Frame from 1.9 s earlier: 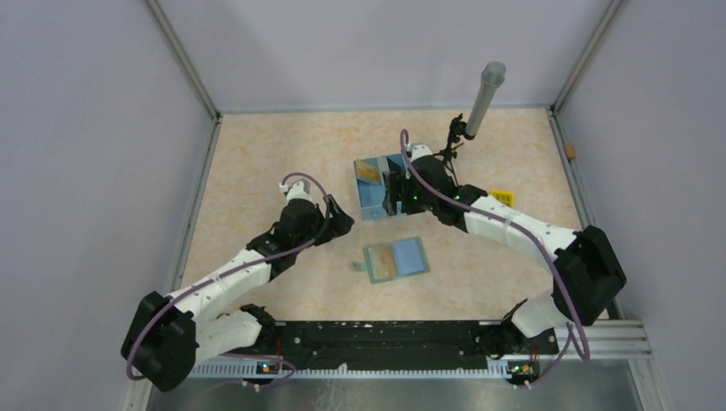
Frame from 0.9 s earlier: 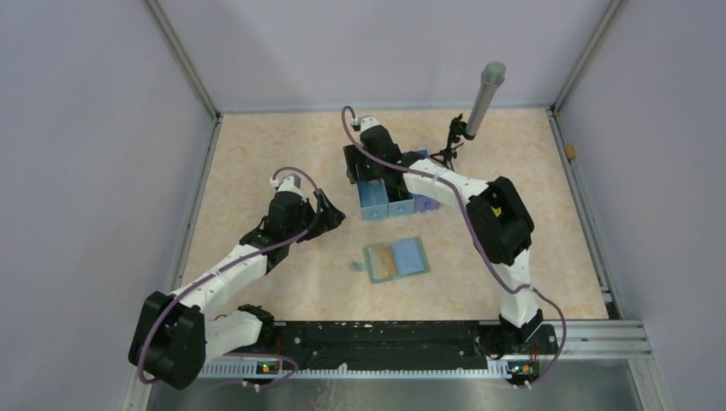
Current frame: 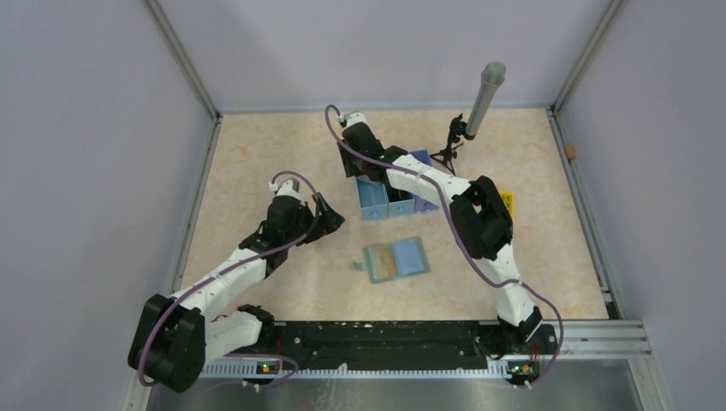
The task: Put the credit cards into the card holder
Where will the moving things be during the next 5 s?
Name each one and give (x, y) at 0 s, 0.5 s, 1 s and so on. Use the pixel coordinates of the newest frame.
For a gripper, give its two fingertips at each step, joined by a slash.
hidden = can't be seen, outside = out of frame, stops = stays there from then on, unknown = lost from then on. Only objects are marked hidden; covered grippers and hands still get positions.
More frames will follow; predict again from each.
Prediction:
gold card with black stripe: hidden hidden hidden hidden (395, 229) (393, 258) (386, 258) (383, 252) (393, 248) (403, 251) (404, 254)
robot's left gripper: (317, 229)/(342, 218) (317, 231)/(341, 219) (317, 228)/(341, 217) (324, 226)/(348, 220) (369, 241)/(387, 253) (392, 266)/(394, 269) (389, 267)/(389, 267) (386, 258)/(386, 258) (369, 257)/(386, 259) (353, 265)/(372, 262) (353, 268)/(368, 266)
robot's right gripper: (346, 168)/(356, 165) (351, 165)/(354, 164) (358, 160)/(358, 160) (383, 158)/(383, 158) (396, 216)/(396, 216) (390, 243)/(390, 243) (385, 248)/(393, 239) (383, 239)/(384, 238) (397, 231)/(397, 231) (405, 243)/(405, 243) (405, 246)/(405, 246)

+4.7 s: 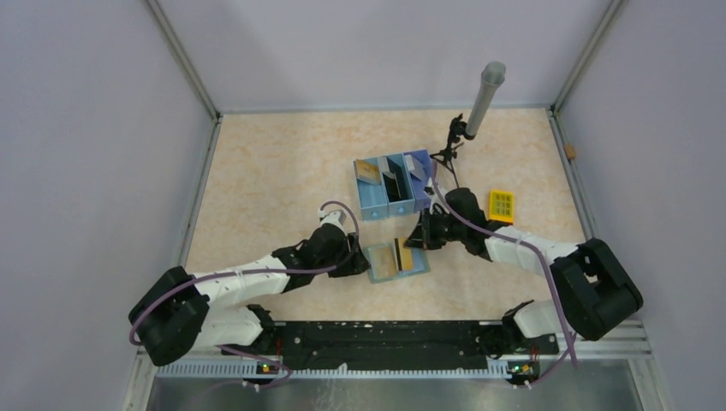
gold card with black stripe: (404, 254) (404, 253) (402, 253) (400, 255) (399, 259) (398, 262) (393, 262) stops
robot's right gripper: (405, 244)/(405, 244) (405, 245)/(405, 245) (404, 242)/(404, 242) (403, 244)/(403, 244) (405, 252)/(405, 252) (401, 253)/(401, 253) (396, 253)/(396, 253) stops

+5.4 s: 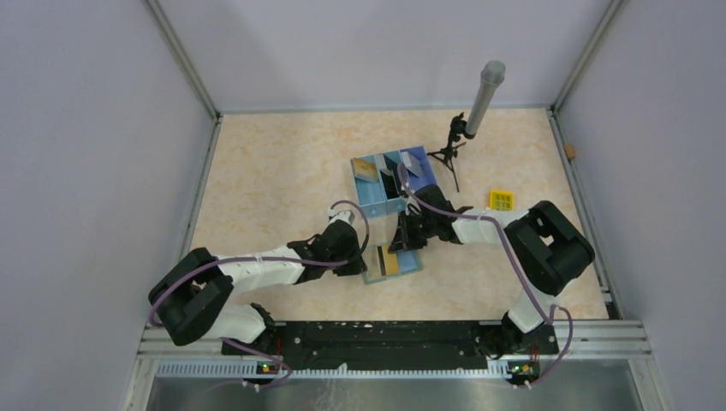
robot's left gripper: (361, 267)/(365, 267) (362, 266)/(366, 265) (362, 264)/(366, 263) (363, 264)/(367, 263) (363, 264)/(367, 263) (364, 262)/(367, 261) (365, 262)/(367, 261) (365, 261)/(369, 261) (362, 261)/(367, 260) (337, 250)/(364, 247) (310, 211)/(338, 205)
robot's right gripper: (391, 252)/(391, 252) (393, 249)/(393, 249) (395, 249)/(395, 249) (391, 251)/(391, 251) (386, 251)/(388, 251) (393, 257)/(402, 256) (391, 261)/(395, 261) (385, 262)/(388, 262) (381, 261)/(385, 260) (387, 216)/(408, 212) (389, 183)/(402, 180)

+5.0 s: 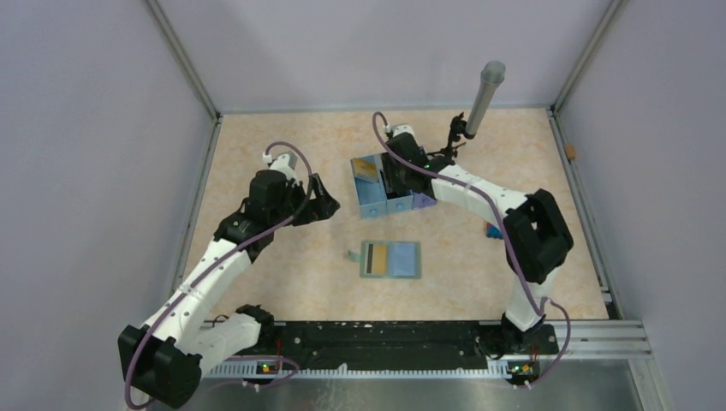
black card: (391, 184) (392, 184) (392, 185) (393, 194) (390, 205) (386, 212) (383, 239) (381, 266) (384, 268) (385, 265) (385, 260)
robot's left gripper: (309, 211)/(337, 204) (300, 214)/(329, 209) (301, 218)/(330, 214) (329, 223)/(352, 219) (371, 219)/(383, 223) (392, 224)/(393, 224) (387, 245)/(387, 245) (381, 285)/(381, 285) (386, 278)/(386, 278) (388, 274)/(388, 274) (388, 270)/(388, 270)
robot's right gripper: (389, 184)/(402, 181) (394, 185)/(402, 183) (402, 179)/(402, 179) (408, 167)/(408, 167) (392, 203)/(392, 203) (388, 209)/(388, 209) (400, 221)/(414, 218) (416, 251)/(430, 252) (418, 261)/(431, 262) (417, 261)/(429, 262) (413, 259)/(425, 260)

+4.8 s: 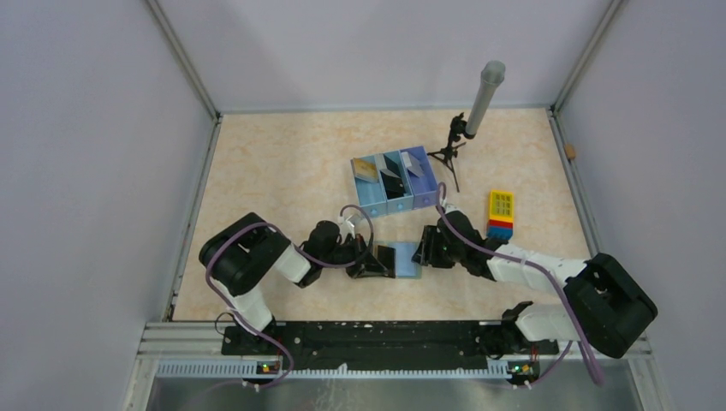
black card: (385, 261) (386, 259) (388, 256) (388, 253) (382, 251) (370, 247) (362, 246) (360, 246) (360, 247) (362, 248) (367, 249)
green and blue card holder: (390, 259) (392, 257) (392, 256) (389, 254) (382, 252) (370, 248) (360, 248) stops
robot's left gripper: (388, 270)/(388, 270) (389, 267)/(389, 267) (391, 265)/(391, 265) (393, 263)/(394, 262) (384, 256)/(398, 251) (368, 253)/(391, 251) (353, 251)/(379, 252) (347, 247)/(375, 251) (350, 243)/(377, 248) (353, 244)/(380, 249) (360, 247)/(386, 252)

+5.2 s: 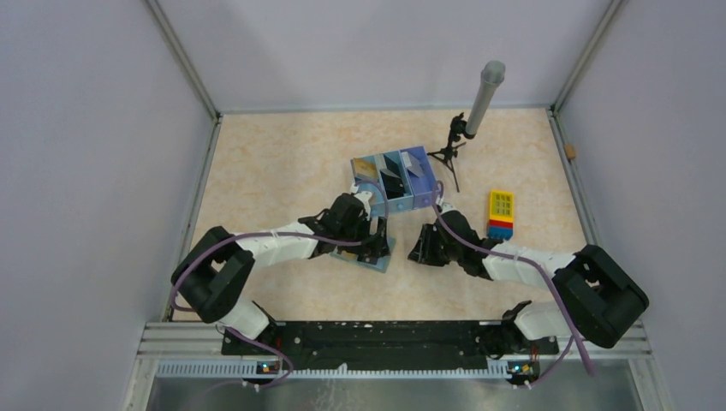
gold card with black stripe: (349, 246) (358, 250) (365, 252) (367, 251) (372, 250) stops
black card: (370, 250) (380, 251) (389, 253) (391, 252) (396, 253) stops
green and blue card holder: (363, 250) (373, 251) (380, 253) stops
robot's left gripper: (363, 248)/(389, 252) (372, 250)/(397, 253) (381, 253)/(405, 256) (384, 251)/(408, 254) (390, 251)/(415, 255) (391, 252)/(418, 257) (364, 239)/(393, 242) (351, 245)/(374, 247) (352, 247)/(371, 248) (357, 251)/(369, 252) (359, 251)/(367, 252)

